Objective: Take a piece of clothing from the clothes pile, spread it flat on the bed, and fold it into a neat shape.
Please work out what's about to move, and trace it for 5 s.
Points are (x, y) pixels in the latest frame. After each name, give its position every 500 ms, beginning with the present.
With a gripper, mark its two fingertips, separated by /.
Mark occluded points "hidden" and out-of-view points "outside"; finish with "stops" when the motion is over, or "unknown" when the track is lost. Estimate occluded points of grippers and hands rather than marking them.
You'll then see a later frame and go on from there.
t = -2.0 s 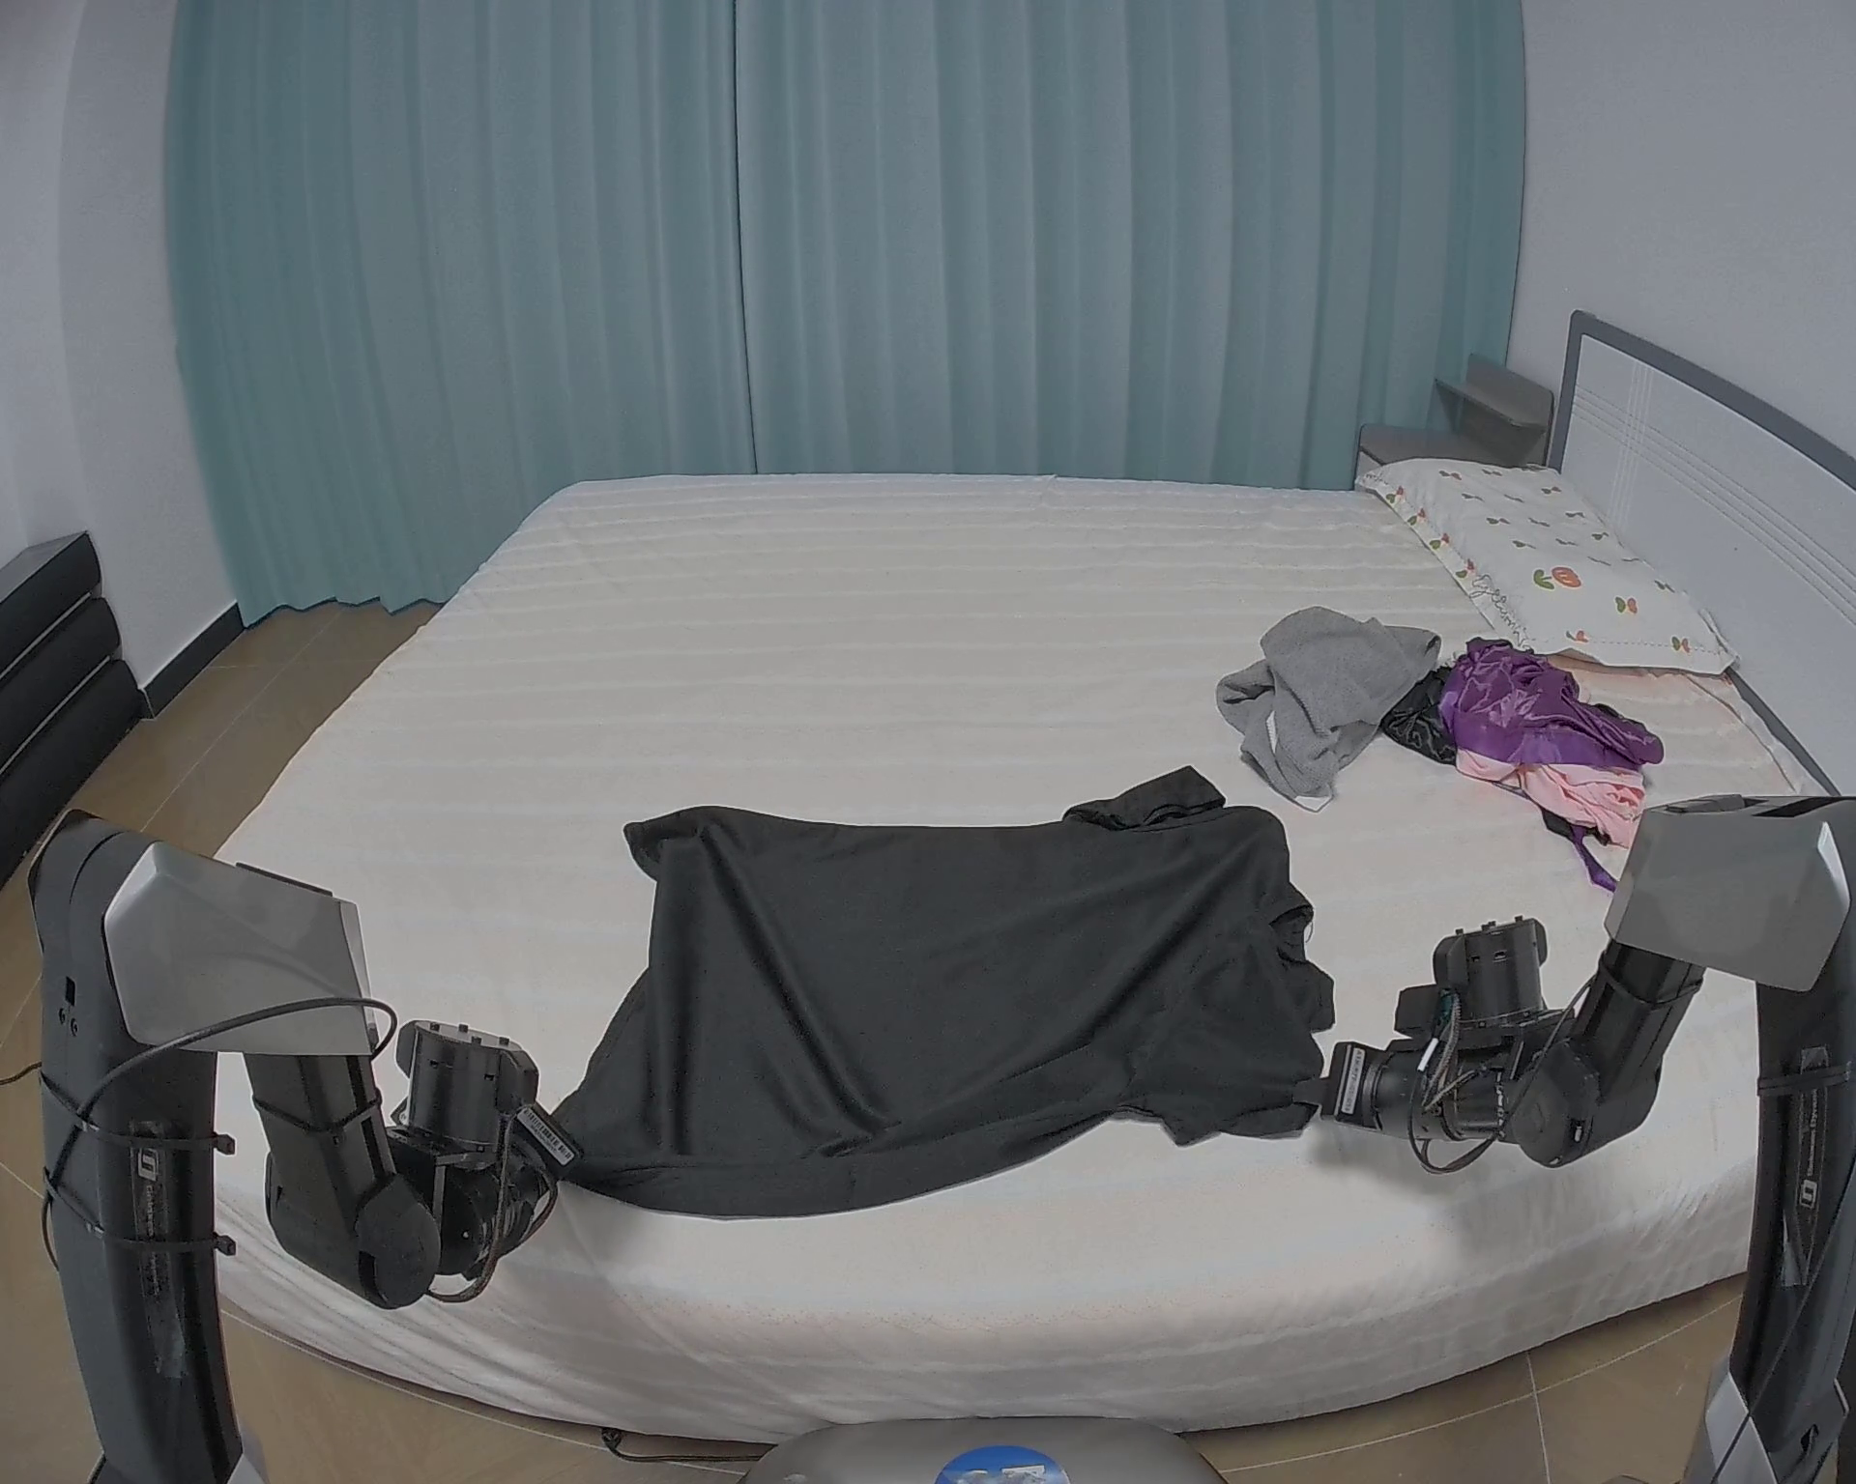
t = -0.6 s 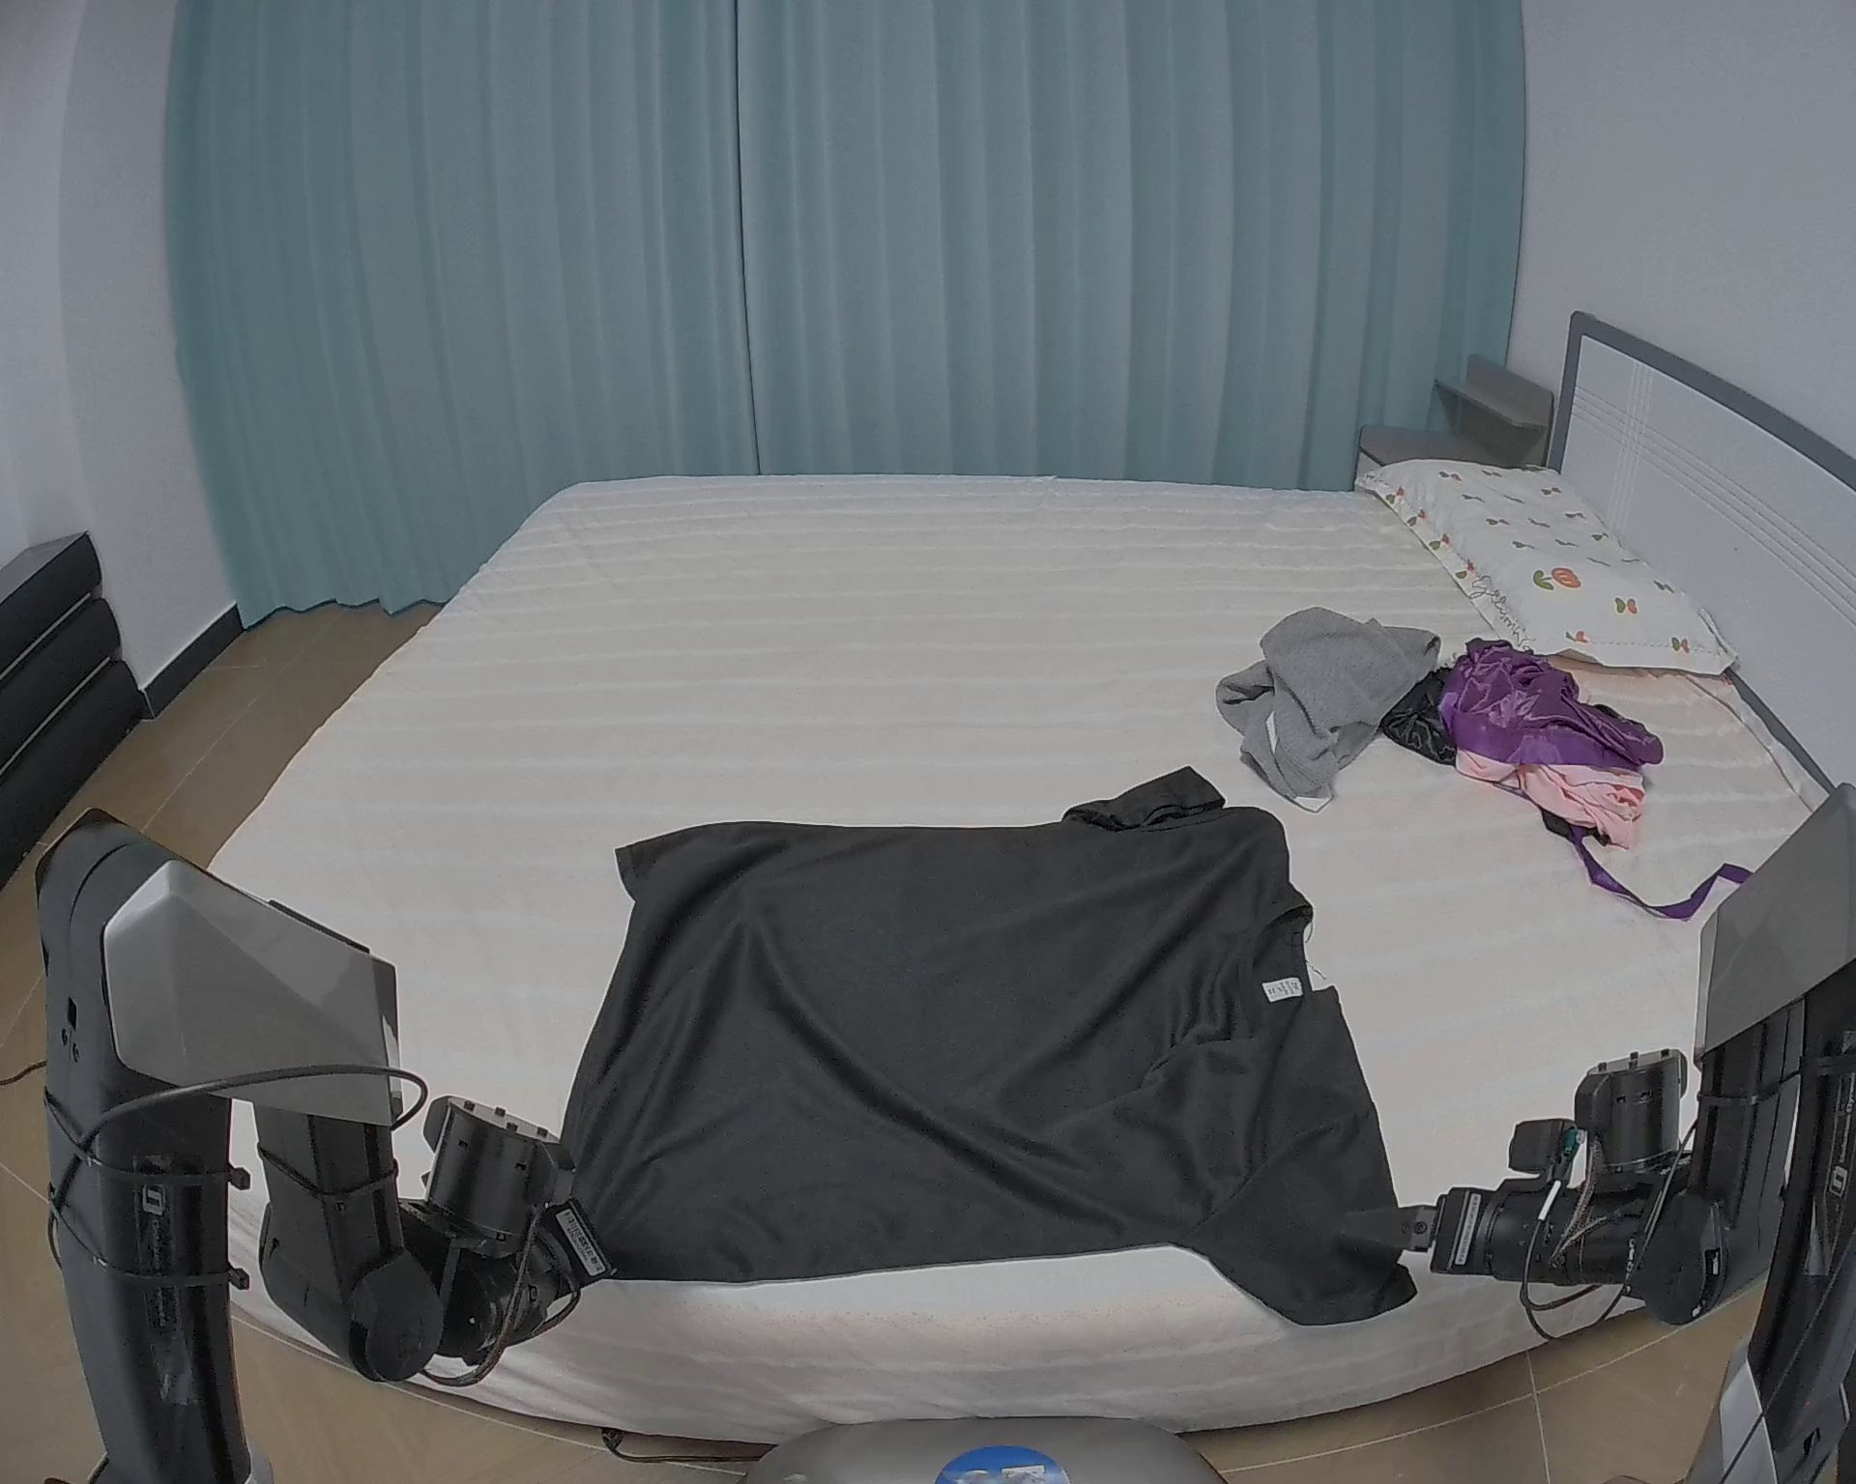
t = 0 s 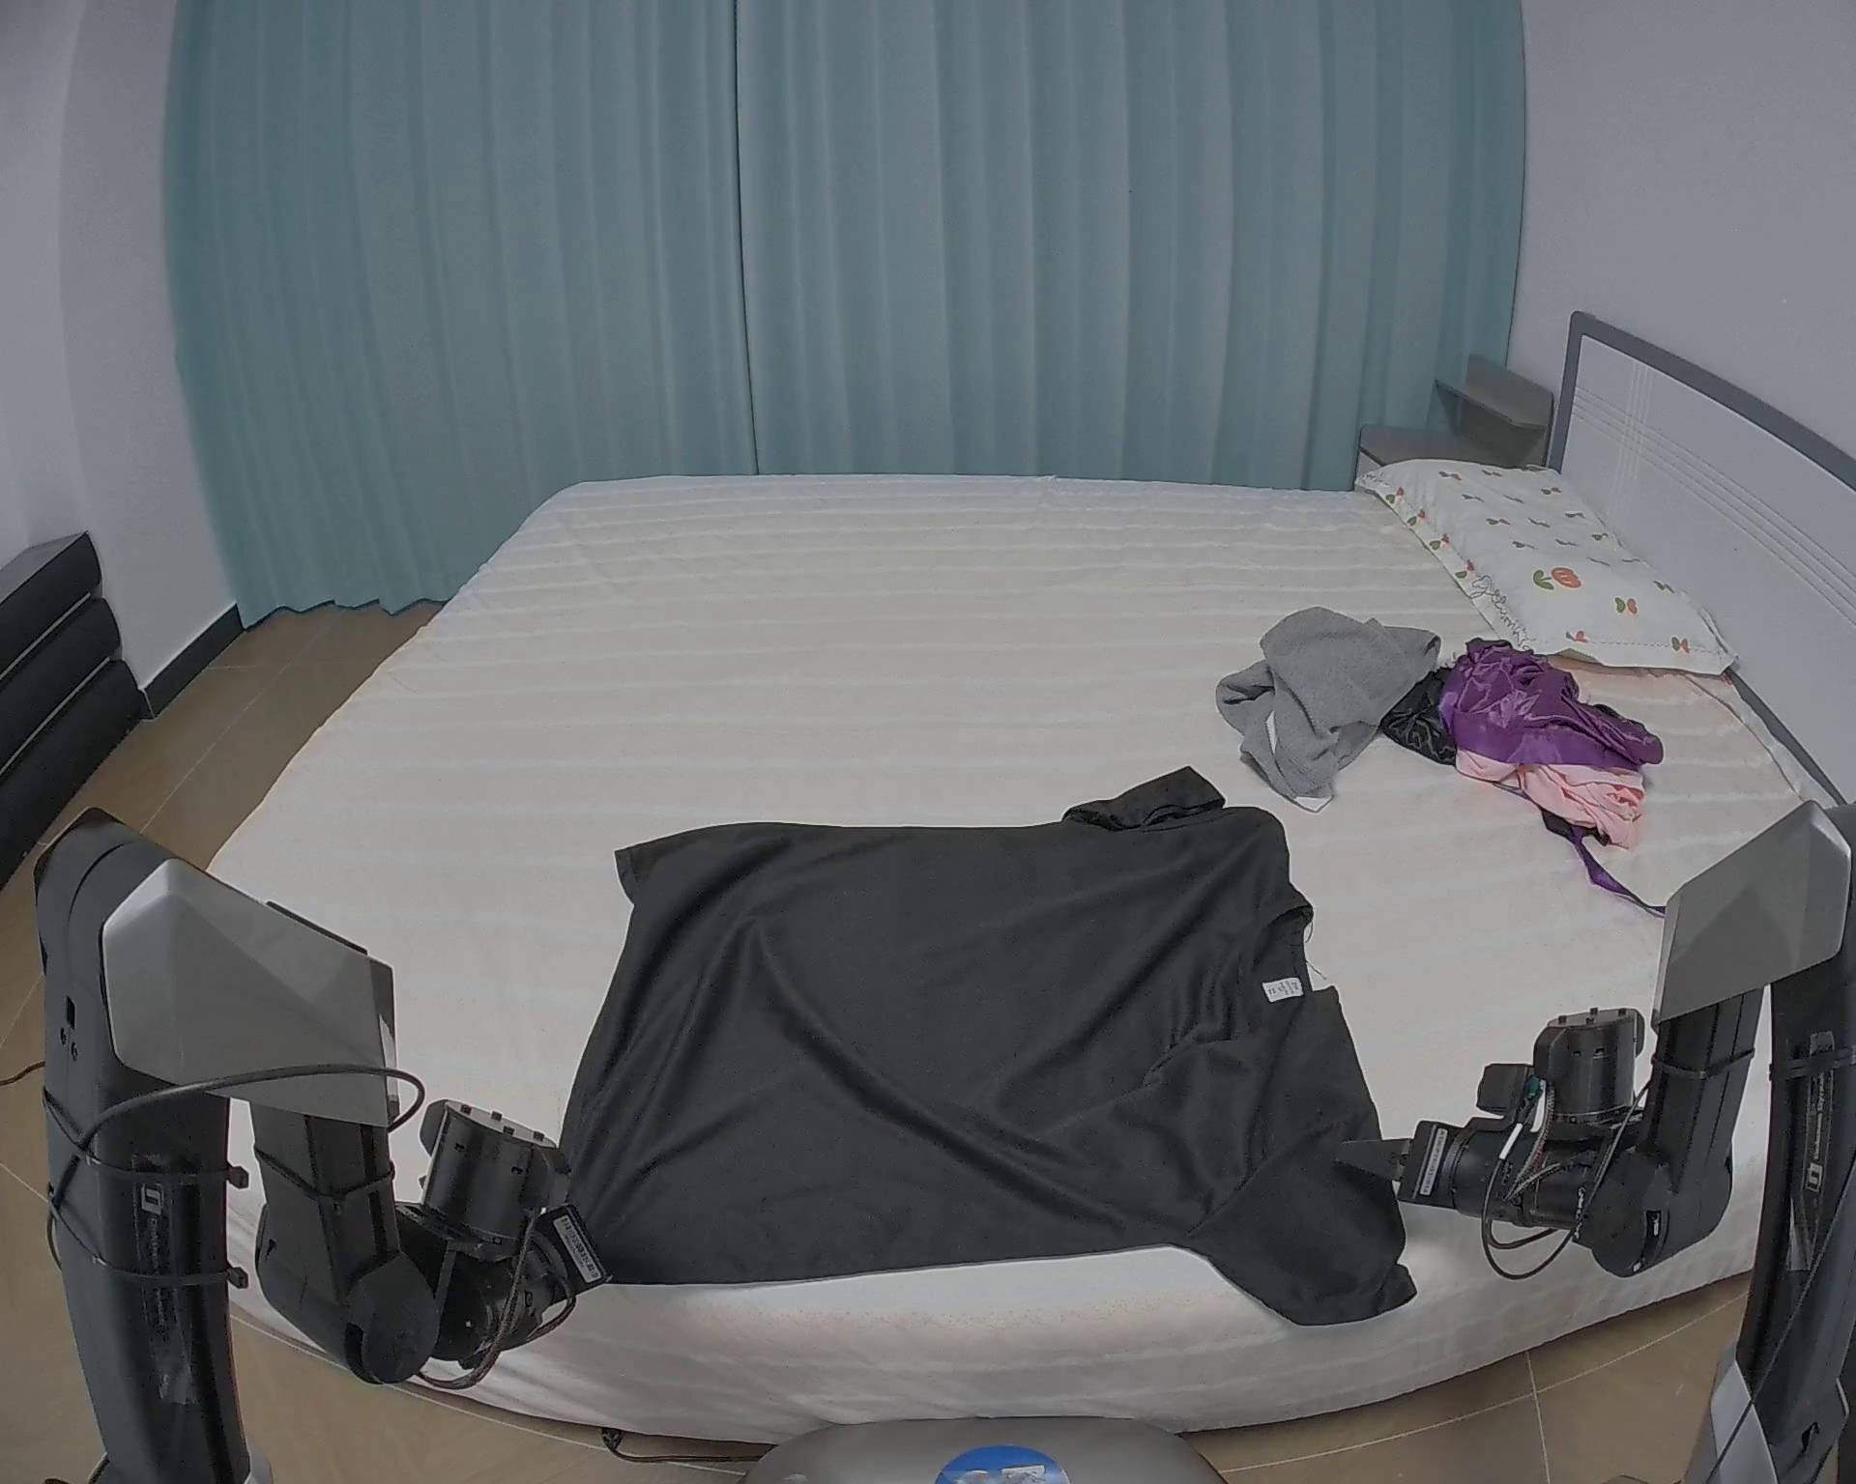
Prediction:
black T-shirt: (989, 1043) (987, 1047) (986, 1049) (986, 1049) (990, 1054) (995, 1058) (992, 1063) (992, 1064) (989, 1064) (1035, 1066) (1052, 1106)
robot's left gripper: (551, 1255)/(558, 1252) (543, 1268)/(551, 1265) (543, 1267)/(551, 1264) (549, 1264)/(557, 1261) (545, 1262)/(553, 1260) (539, 1265)/(547, 1262) (495, 1276)/(596, 1238) (494, 1216)/(598, 1157) (496, 1175)/(585, 1098) (497, 1175)/(586, 1099) (515, 1181)/(602, 1100)
robot's right gripper: (1344, 1150)/(1396, 1162) (1411, 1182)/(1416, 1183) (1370, 1138)/(1430, 1153) (1344, 1140)/(1369, 1146) (1387, 1159)/(1392, 1160) (1412, 1239)/(1417, 1239) (1371, 1215)/(1449, 1228) (1388, 1102)/(1440, 1166) stops

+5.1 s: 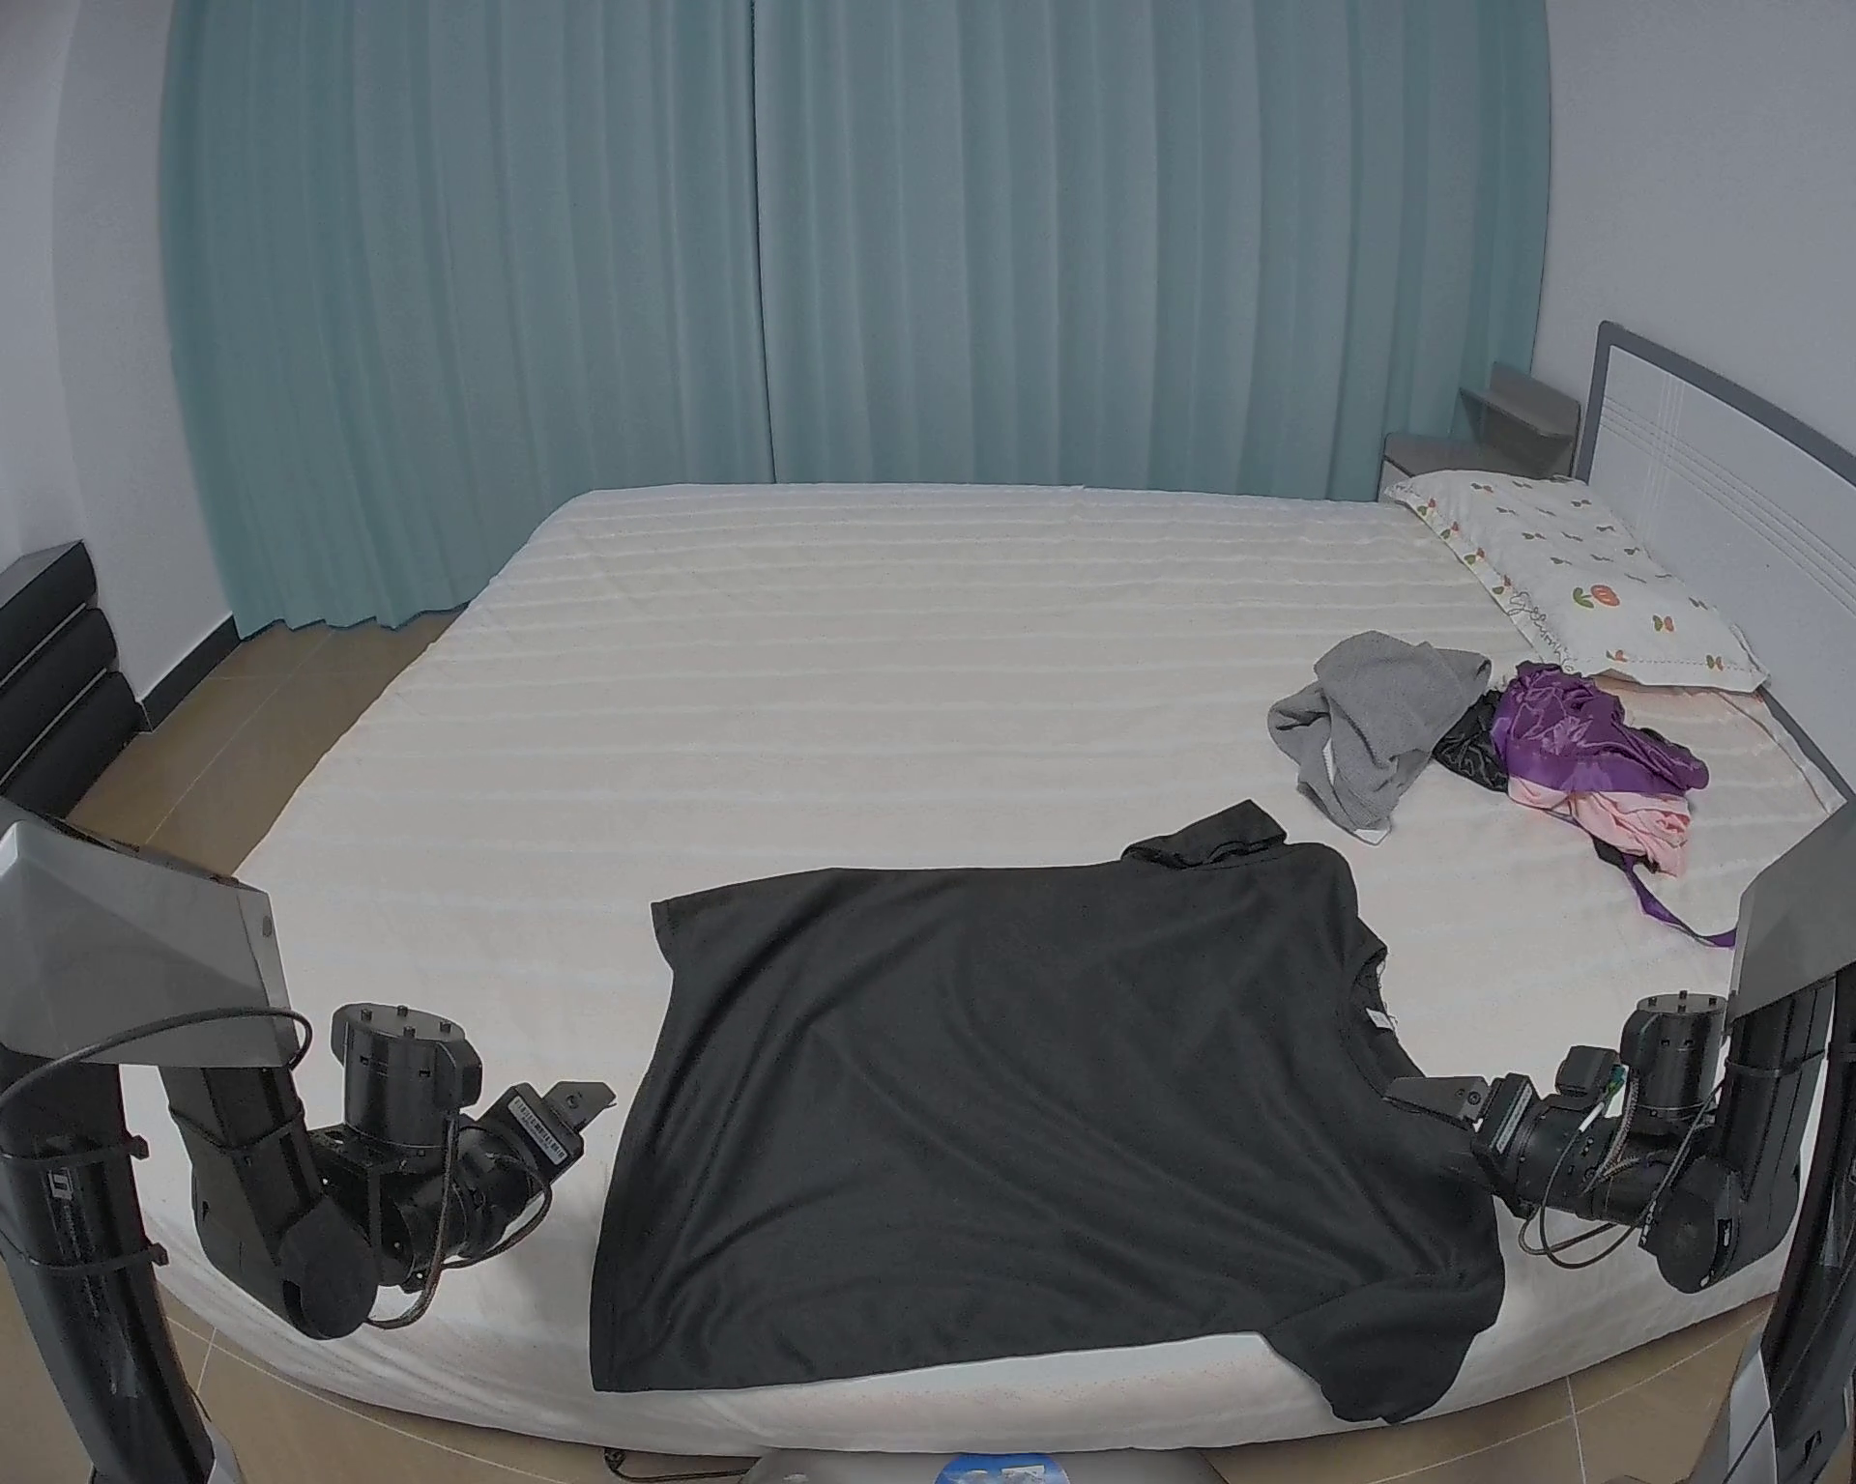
robot's left gripper: (521, 1181)/(608, 1099) (553, 1092)/(637, 1005) (625, 963)/(706, 877) (642, 913)/(722, 838) (640, 948)/(719, 879) (665, 899)/(670, 895) (654, 876)/(658, 873) (637, 871)/(642, 868) (636, 863)/(641, 860) (609, 851)/(614, 847) (593, 842)/(598, 839)
robot's right gripper: (1394, 1091)/(1444, 1158) (1392, 1094)/(1442, 1161) (1388, 1100)/(1439, 1166) (1376, 1116)/(1429, 1181) (1376, 1118)/(1428, 1182) (1373, 1119)/(1425, 1183) (1373, 1115)/(1425, 1180) (1361, 992)/(1415, 1054) (1306, 860)/(1375, 921) (1277, 847)/(1353, 901) (1255, 843)/(1329, 894)

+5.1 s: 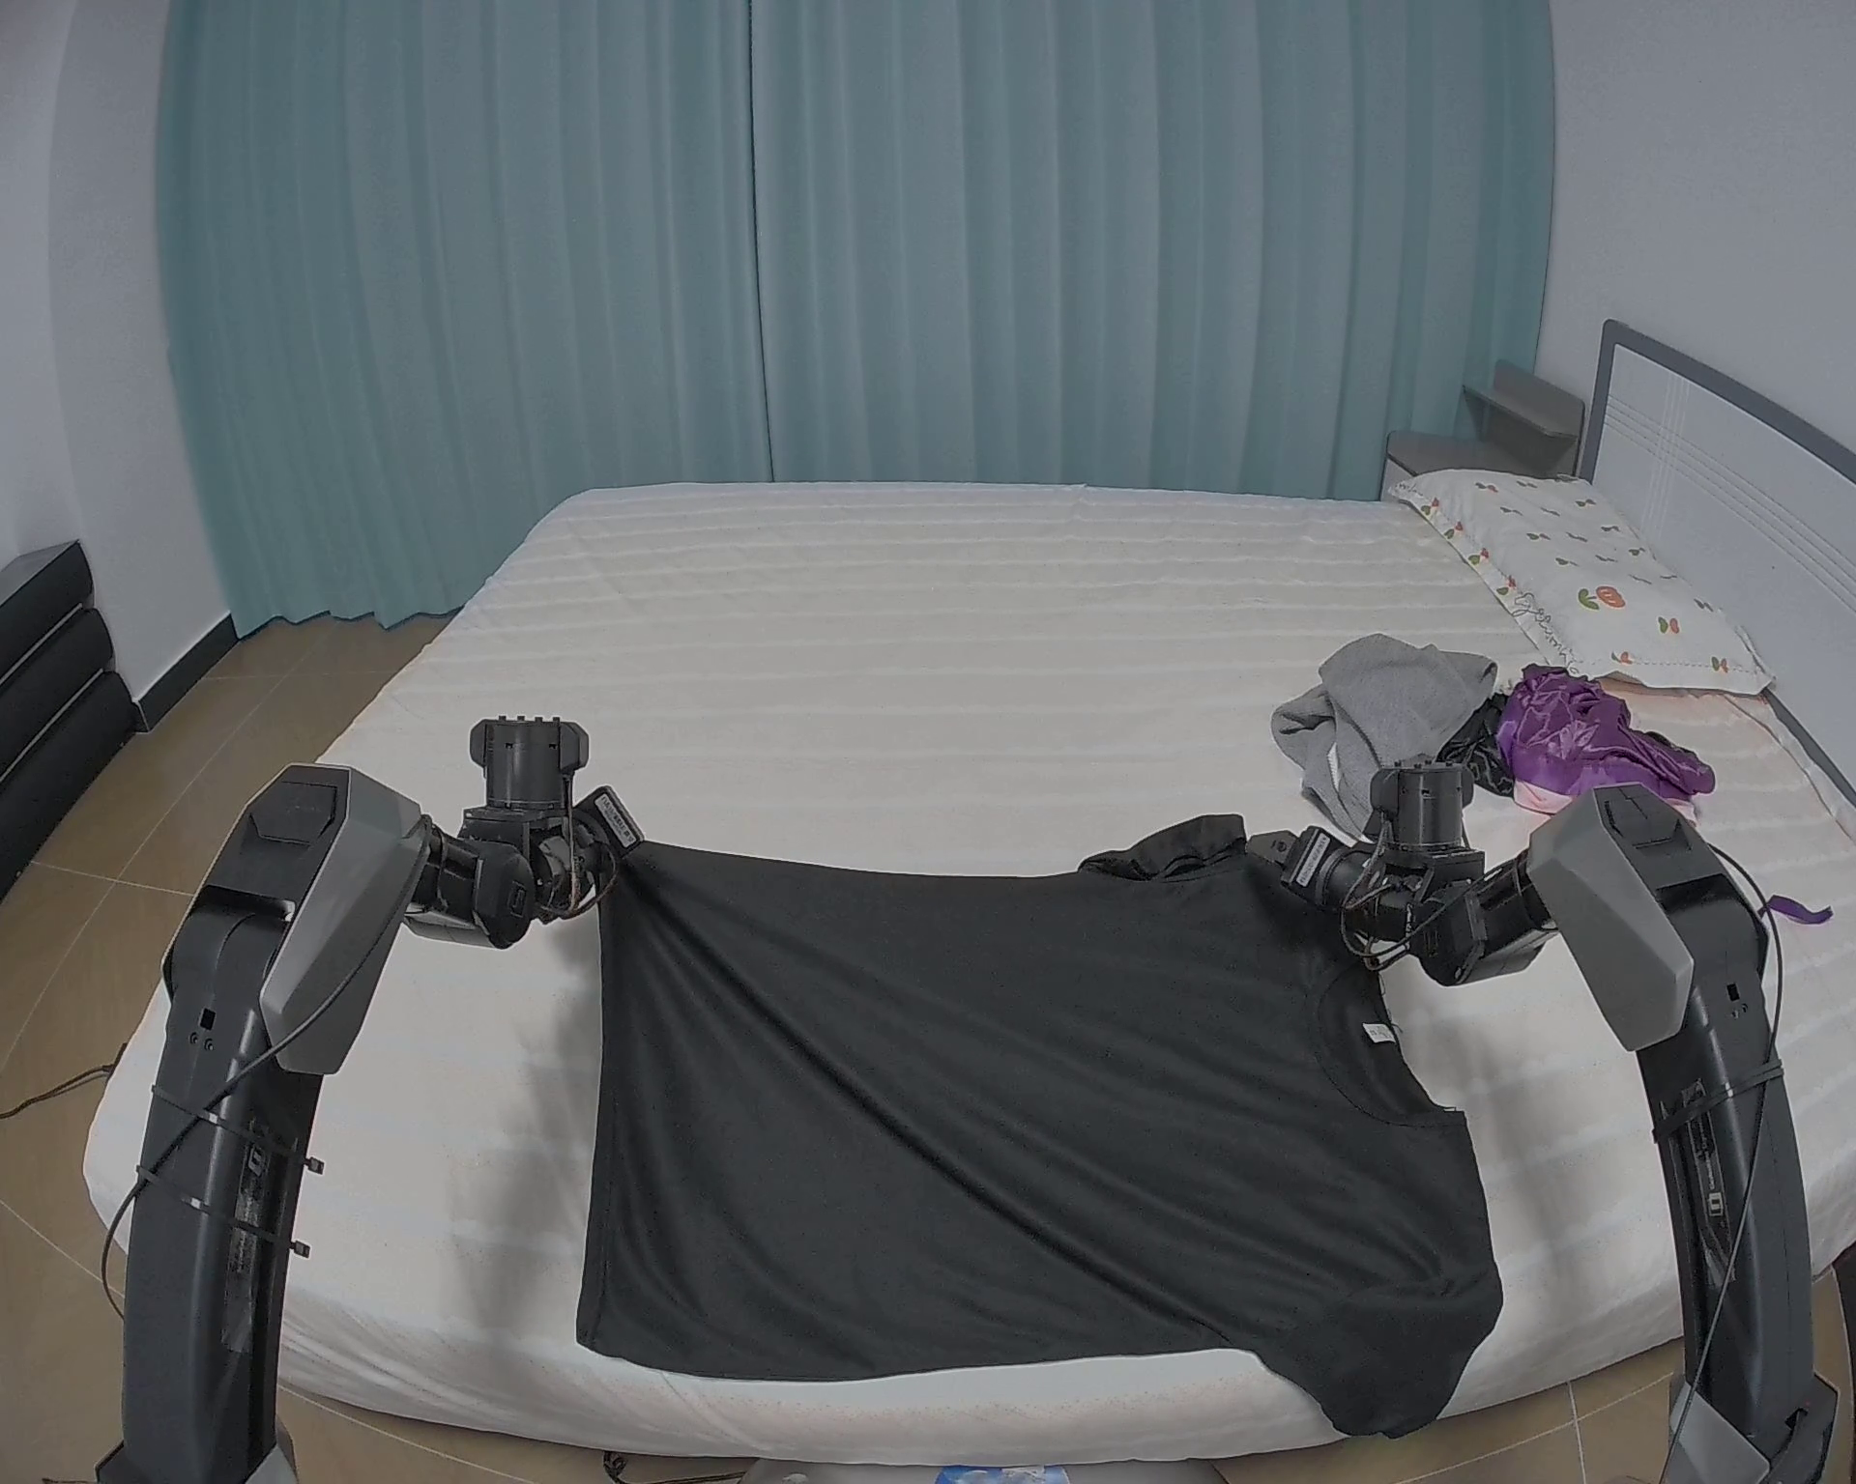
black T-shirt: (1035, 1110) (1035, 1110) (1037, 1073) (1039, 1050) (1041, 1076) (1041, 1078) (1041, 1078) (1041, 1078) (1040, 1066) (1037, 1037) (1020, 1023)
robot's left gripper: (593, 843)/(598, 840) (596, 844)/(601, 841) (592, 816)/(596, 812) (616, 816)/(621, 812) (590, 861)/(667, 804) (563, 888)/(647, 823) (521, 987)/(608, 912) (492, 1148)/(575, 1057) (507, 1193)/(588, 1099) (516, 1207)/(596, 1114) (544, 1215)/(621, 1116)
robot's right gripper: (1255, 848)/(1327, 897) (1304, 852)/(1308, 855) (1362, 762)/(1365, 765) (1366, 765)/(1370, 768) (1328, 798)/(1375, 834) (1341, 820)/(1411, 881) (1367, 934)/(1440, 1001) (1413, 1064)/(1474, 1143) (1407, 1123)/(1463, 1202) stops

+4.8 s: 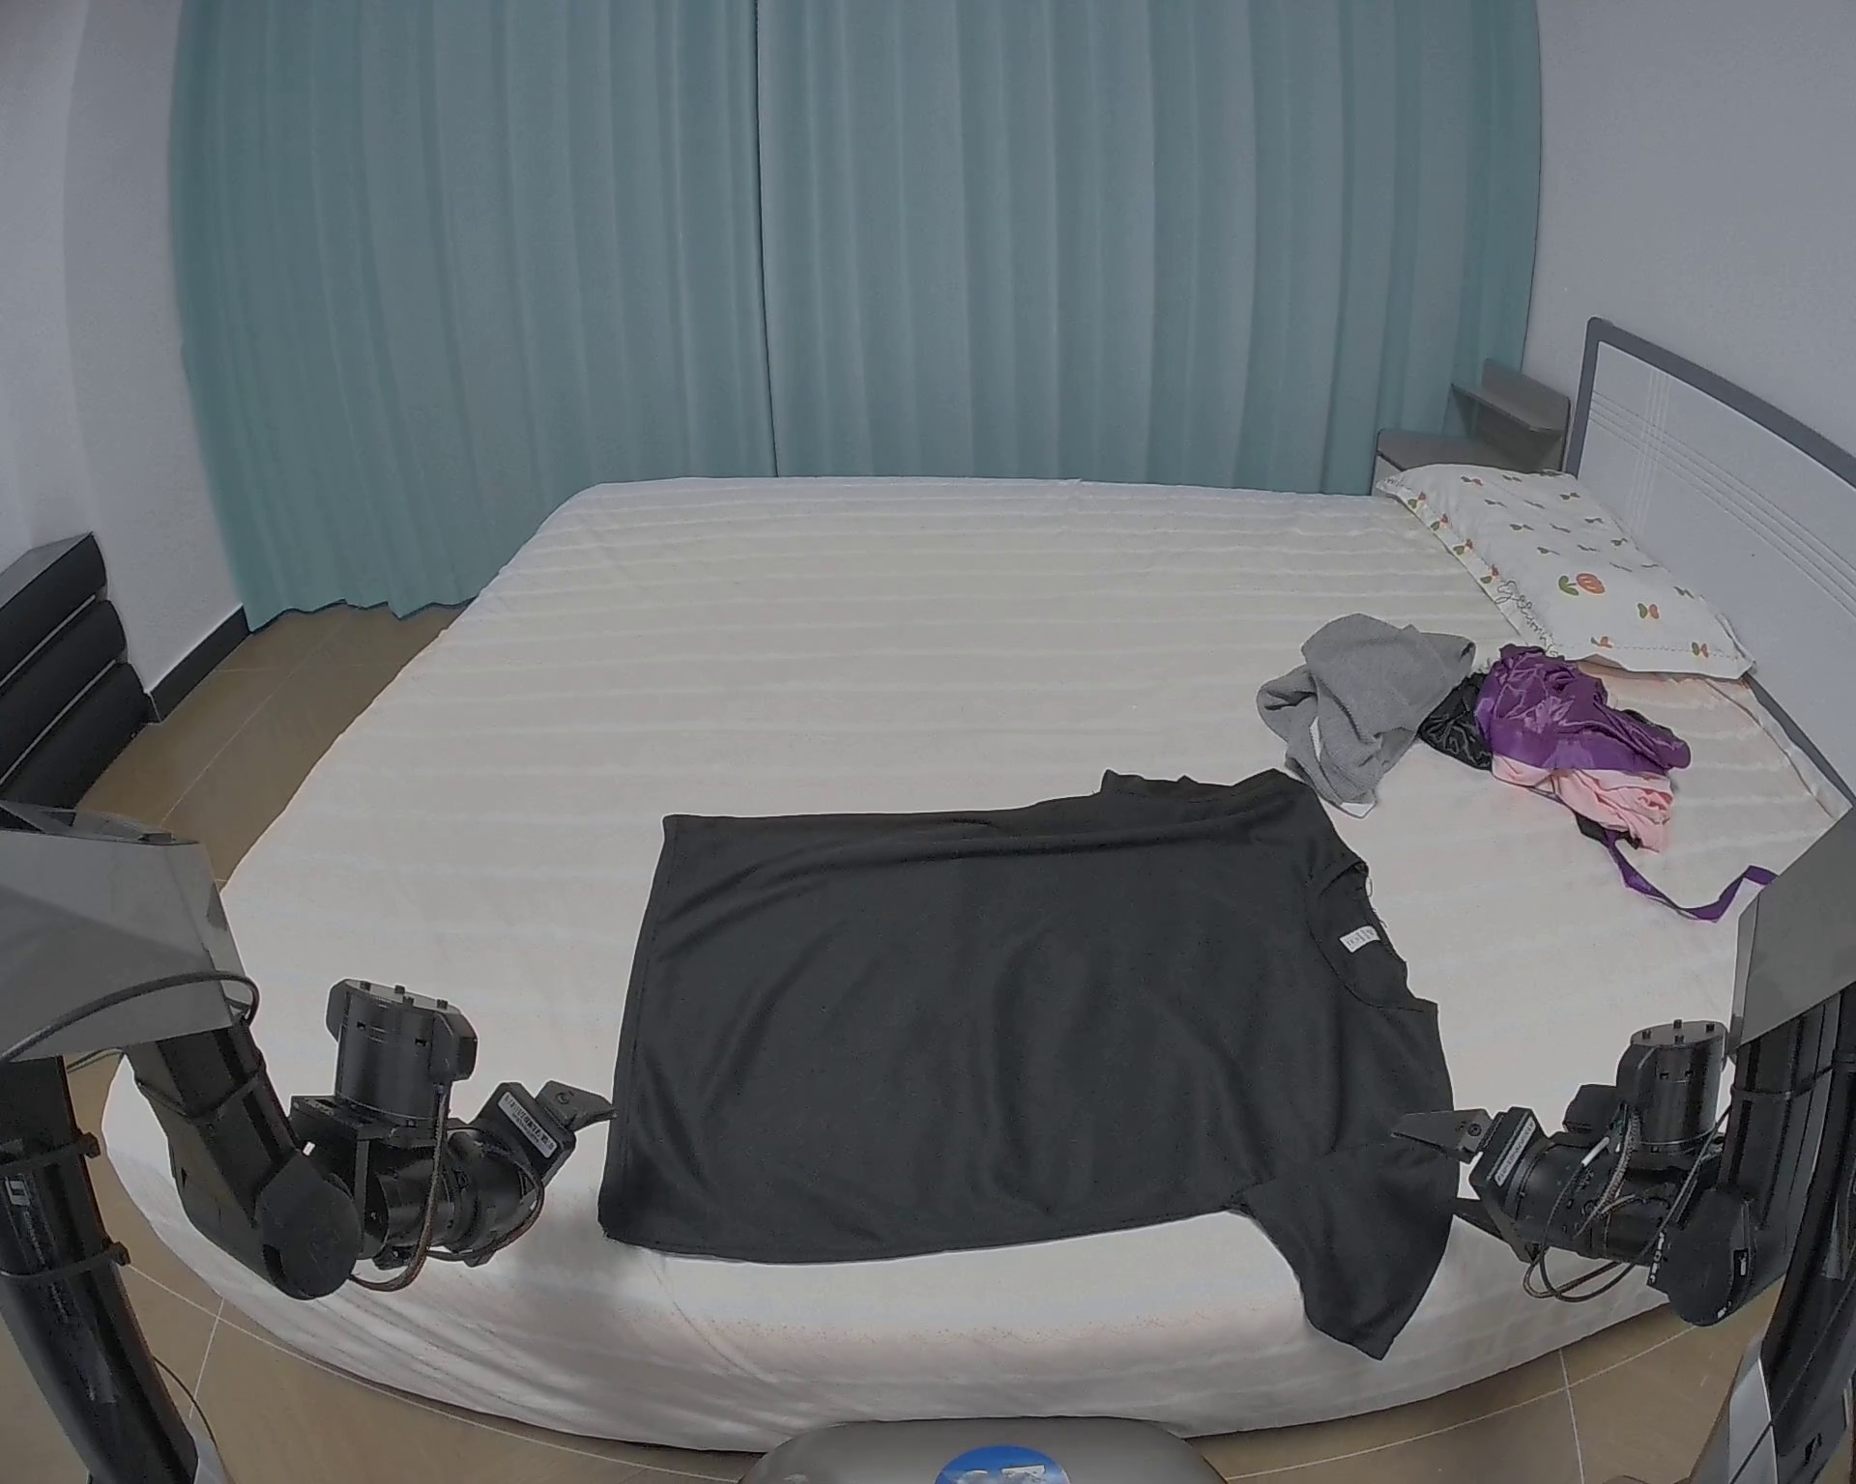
black T-shirt: (1035, 1023) (998, 1023) (983, 1028) stops
robot's left gripper: (527, 1209)/(604, 1112) (544, 1212)/(623, 1113) (544, 1230)/(632, 1138) (524, 1265)/(621, 1190) (520, 1247)/(600, 1186) (535, 1242)/(541, 1238) stops
robot's right gripper: (1401, 1129)/(1455, 1204) (1397, 1132)/(1452, 1206) (1395, 1136)/(1450, 1210) (1390, 1143)/(1446, 1217) (1388, 1146)/(1444, 1219) (1378, 1162)/(1442, 1227) (1356, 1142)/(1426, 1202) (1383, 1134)/(1388, 1139) (1387, 1065)/(1391, 1069) (1354, 1034)/(1380, 1052) (1334, 1081)/(1411, 1122)

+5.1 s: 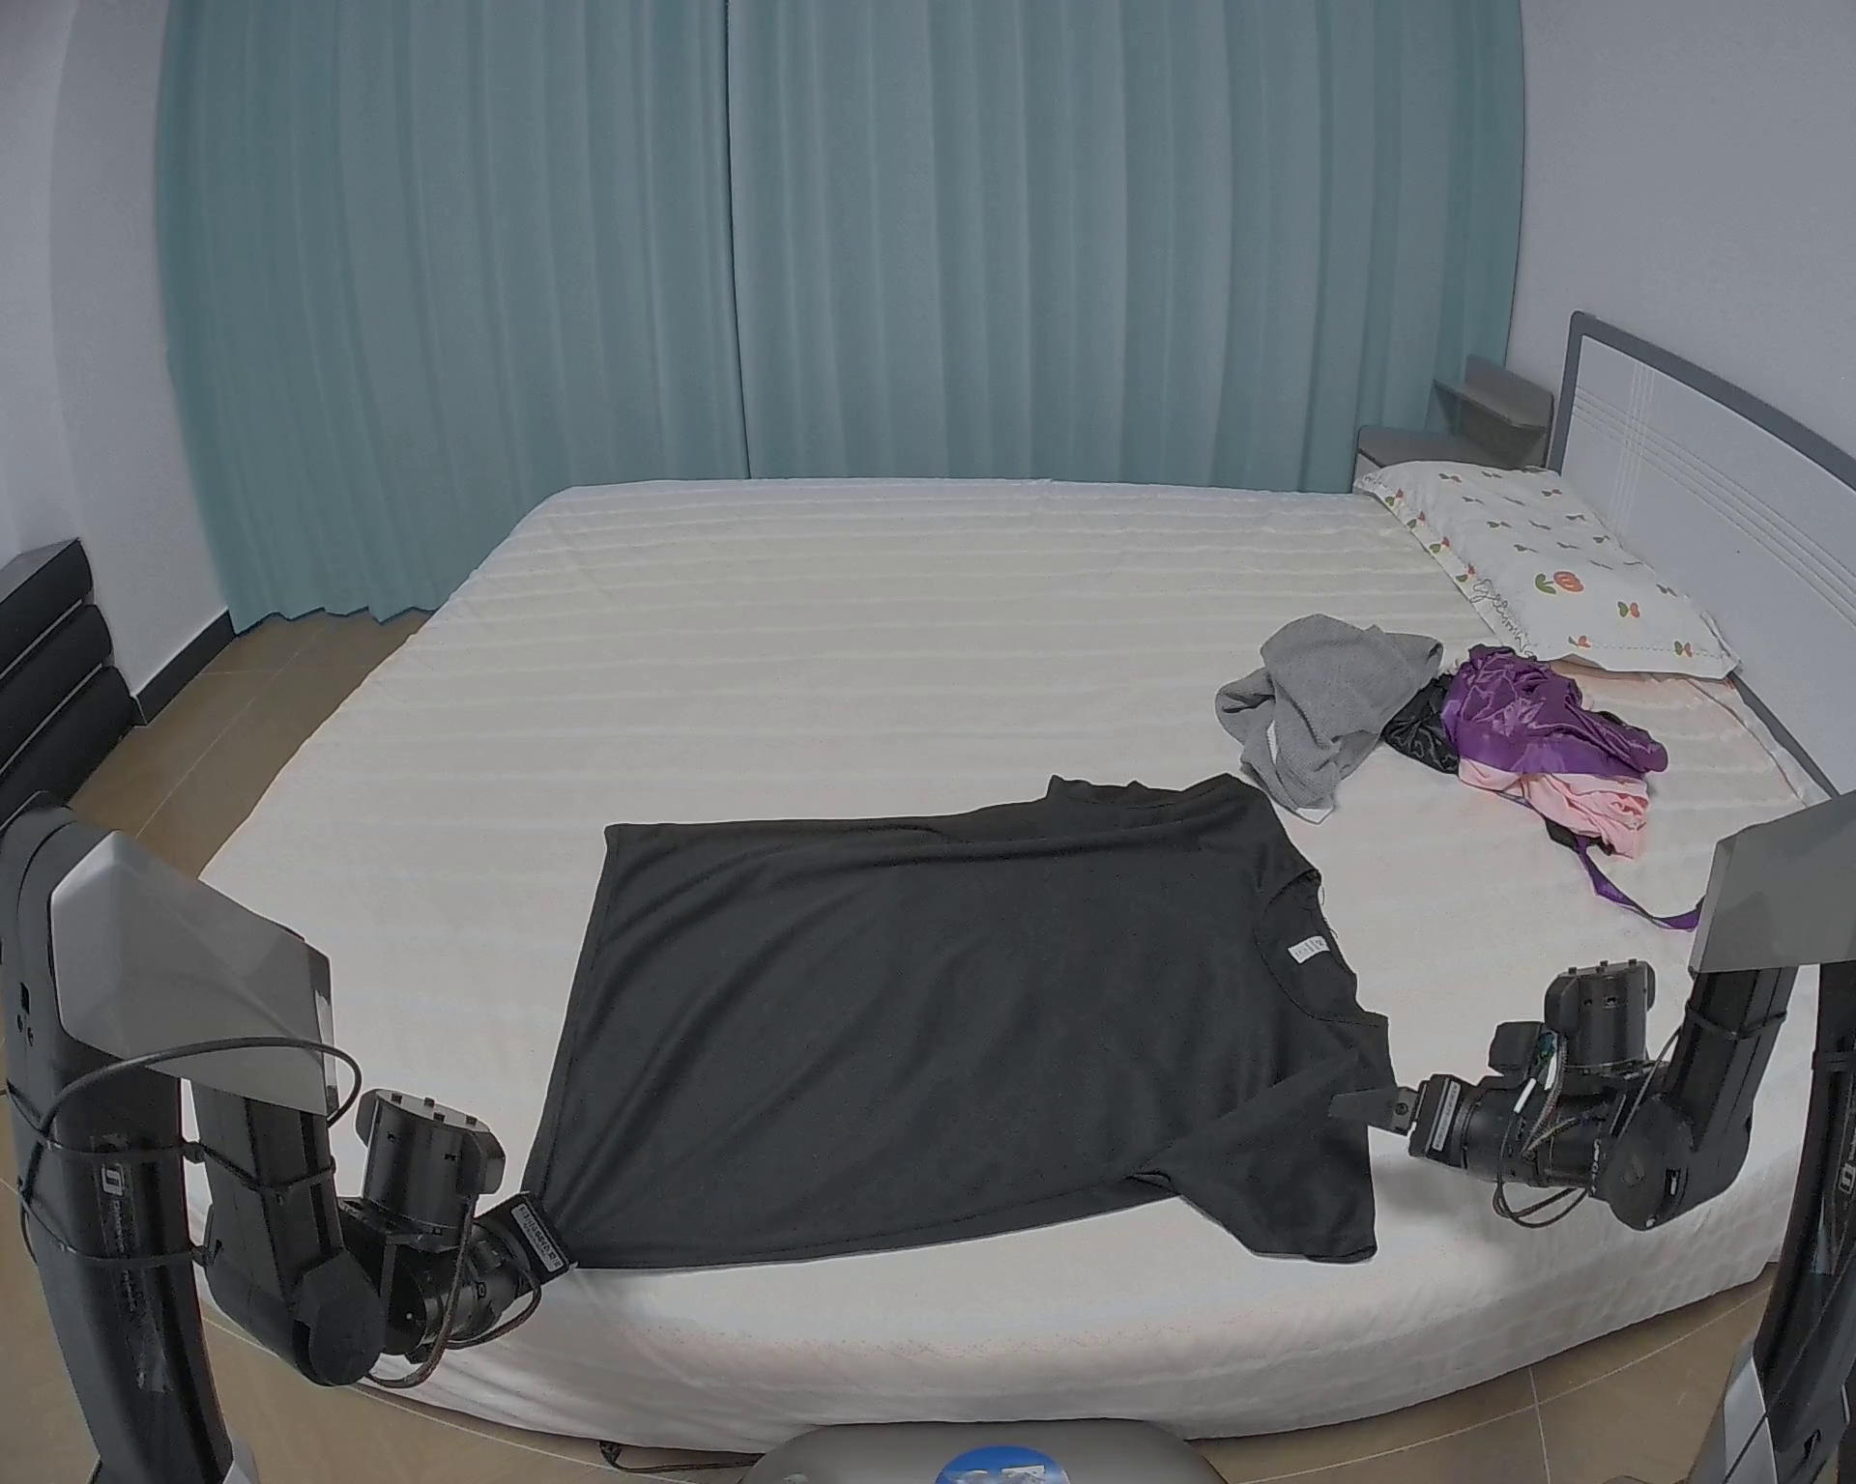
black T-shirt: (971, 1023) (971, 1023) (971, 1023) (977, 1028) (982, 1046) (985, 1076) (986, 1111) (988, 1125) (992, 1125) (998, 1110) (995, 1090)
robot's left gripper: (530, 1249)/(536, 1246) (531, 1250)/(537, 1246) (531, 1250)/(537, 1247) (528, 1250)/(534, 1247) (502, 1254)/(508, 1252) (489, 1293)/(496, 1292) (480, 1330)/(488, 1329) (476, 1377)/(483, 1376) (481, 1385)/(489, 1385) (465, 1257)/(472, 1255) (442, 1225)/(449, 1224)
robot's right gripper: (1336, 1106)/(1414, 1137) (1304, 1142)/(1385, 1161) (1321, 1149)/(1346, 1154) (1390, 1170)/(1394, 1171) (1419, 1235)/(1423, 1235) (1448, 1306)/(1452, 1306) (1460, 1327)/(1464, 1327) (1470, 1359)/(1474, 1358) (1482, 1358)/(1486, 1357) (1492, 1260)/(1496, 1260) (1498, 1201)/(1502, 1201)

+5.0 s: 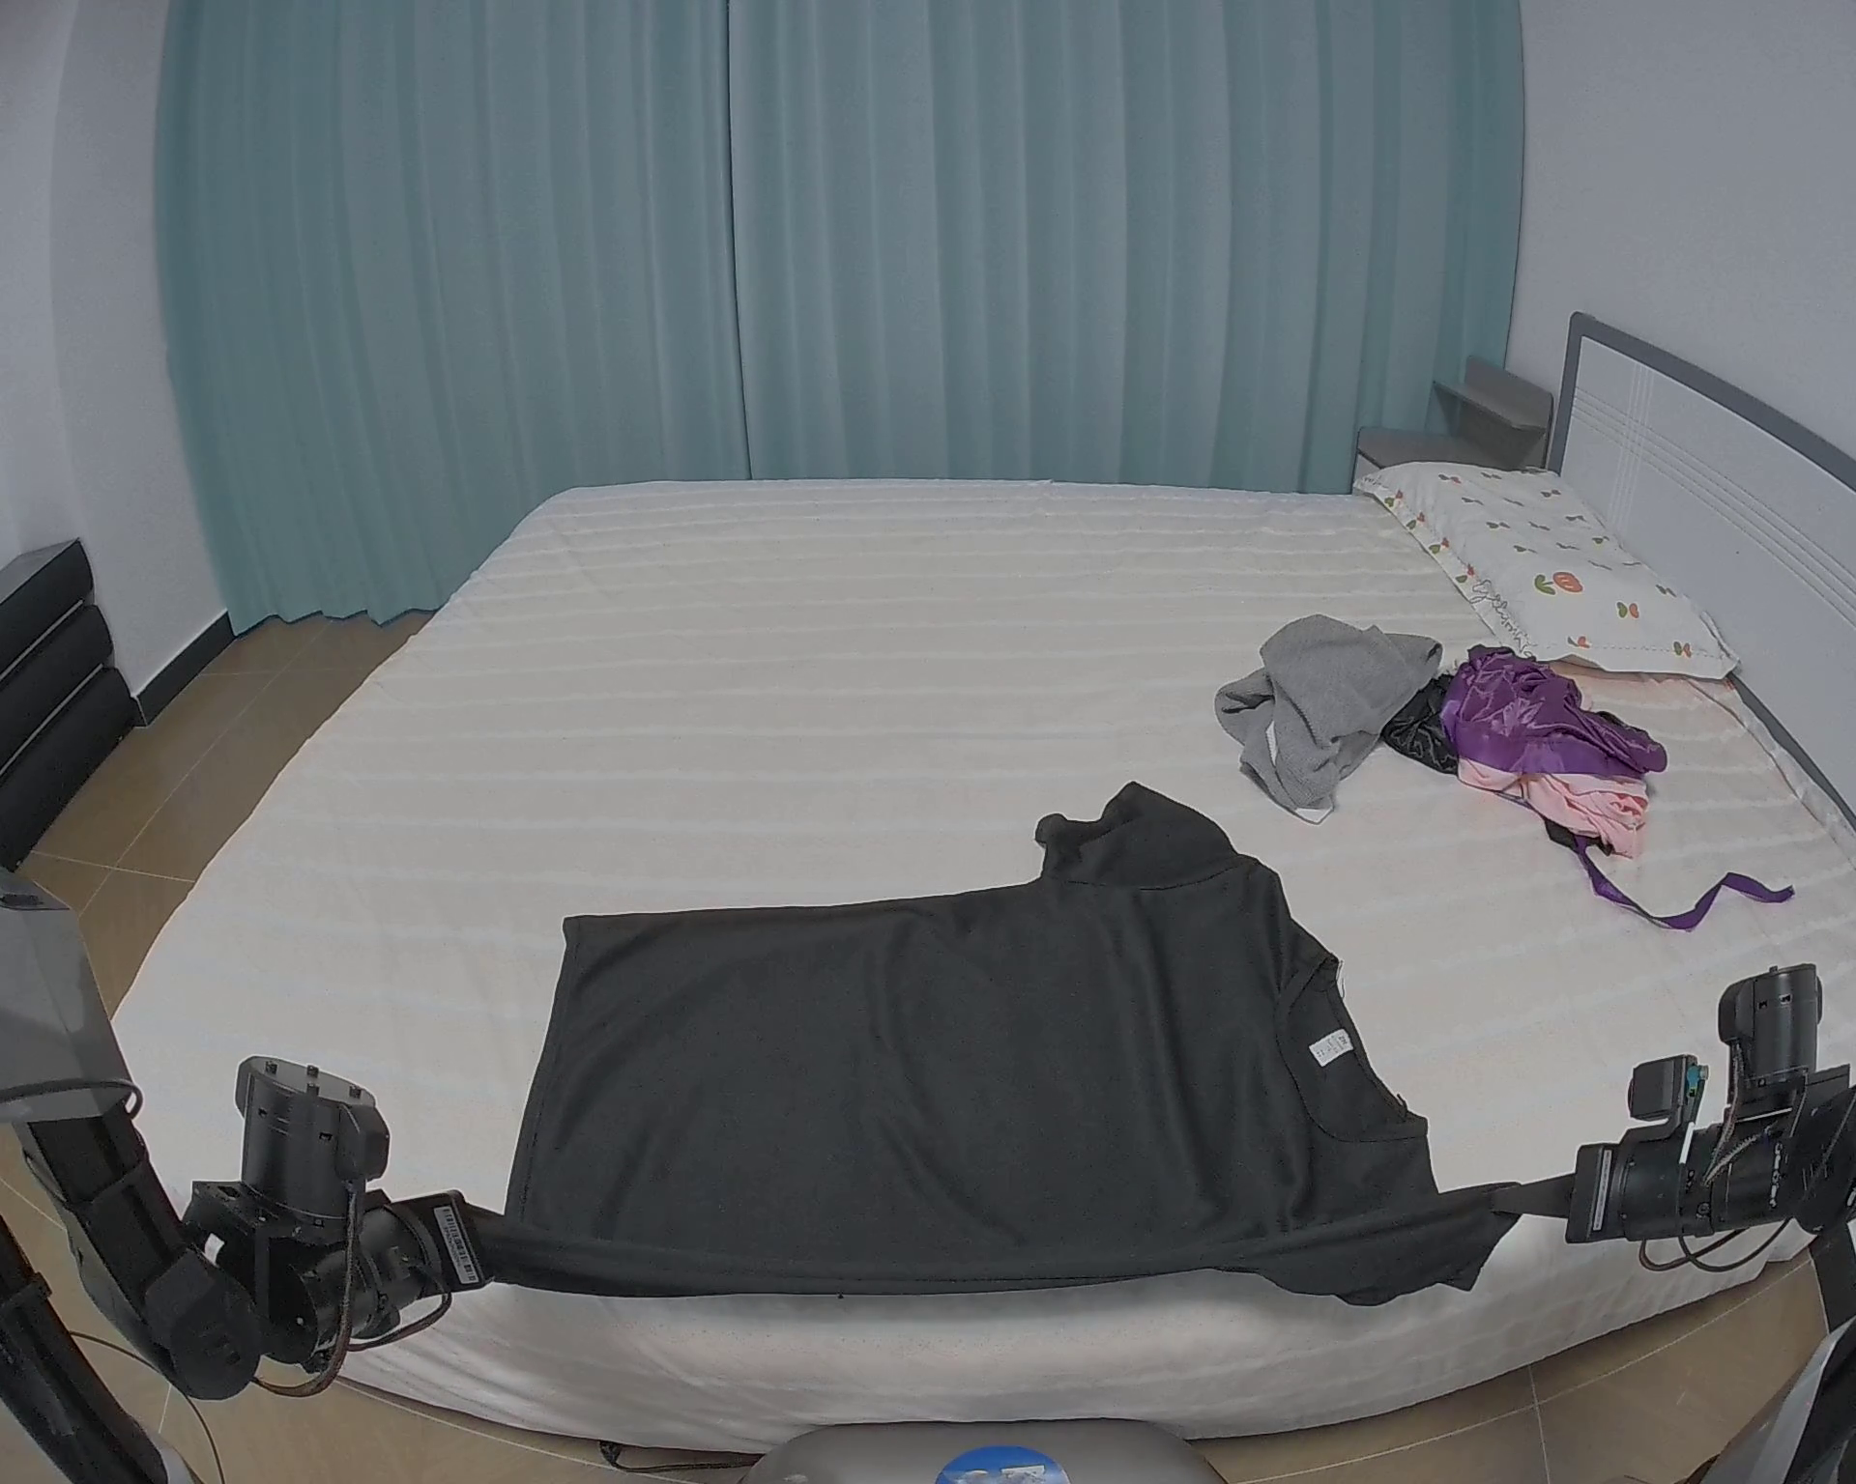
robot's left gripper: (442, 1225)/(449, 1224) (447, 1219)/(454, 1219) (456, 1191)/(464, 1190) (465, 1174)/(473, 1174) (474, 1168)/(481, 1167) (473, 1166)/(480, 1165) (499, 1149)/(506, 1148) (521, 1139)/(528, 1137) (492, 1140)/(594, 1112) (479, 1146)/(589, 1096) (504, 1138)/(593, 1059)
robot's right gripper: (1498, 1201)/(1502, 1201) (1495, 1211)/(1499, 1210) (1481, 1203)/(1485, 1203) (1475, 1175)/(1479, 1175) (1458, 1150)/(1462, 1150) (1446, 1118)/(1450, 1118) (1431, 1101)/(1435, 1102) (1407, 1091)/(1411, 1092) (1348, 1081)/(1421, 1101) (1355, 1079)/(1429, 1127) (1358, 1083)/(1426, 1140)

